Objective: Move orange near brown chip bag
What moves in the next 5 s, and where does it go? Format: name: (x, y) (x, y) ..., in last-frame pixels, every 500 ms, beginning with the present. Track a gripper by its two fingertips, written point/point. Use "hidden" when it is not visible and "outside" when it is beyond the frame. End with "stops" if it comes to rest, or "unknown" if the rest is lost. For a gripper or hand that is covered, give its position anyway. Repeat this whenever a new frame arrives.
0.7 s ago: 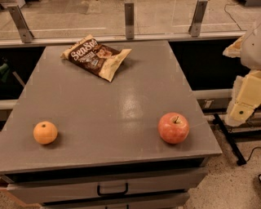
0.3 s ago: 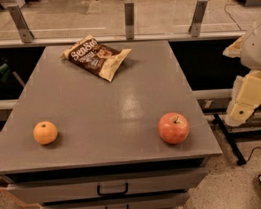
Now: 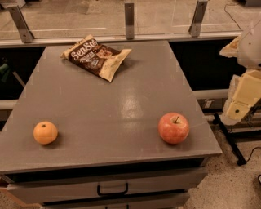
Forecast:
orange: (45, 133) (45, 133) (45, 133) (45, 133) (45, 133) (45, 133) (45, 133) (45, 132) (45, 132) (50, 127) (64, 112)
robot gripper: (226, 122)/(220, 53) (182, 123)/(173, 59) (142, 129)/(134, 67) (105, 138)/(98, 77) (68, 147)/(62, 86) (61, 147)/(59, 87) (55, 147)/(55, 87) (50, 146)/(51, 92) (46, 145)/(47, 106) (48, 139)/(50, 112) (62, 125)/(65, 100)

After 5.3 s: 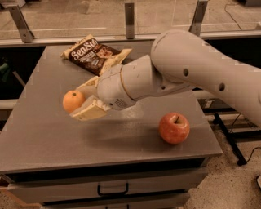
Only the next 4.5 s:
orange: (74, 102) (94, 90) (113, 78) (127, 69) (131, 66) (131, 67) (128, 67) stops
robot gripper: (72, 116)/(75, 91) (91, 102)/(94, 80) (110, 89)/(113, 69) (124, 79)/(127, 62) (128, 75)/(131, 60) (127, 75)/(132, 61) (124, 76)/(129, 61) (123, 80)/(133, 54) (123, 85)/(137, 47) (135, 83)/(151, 40)

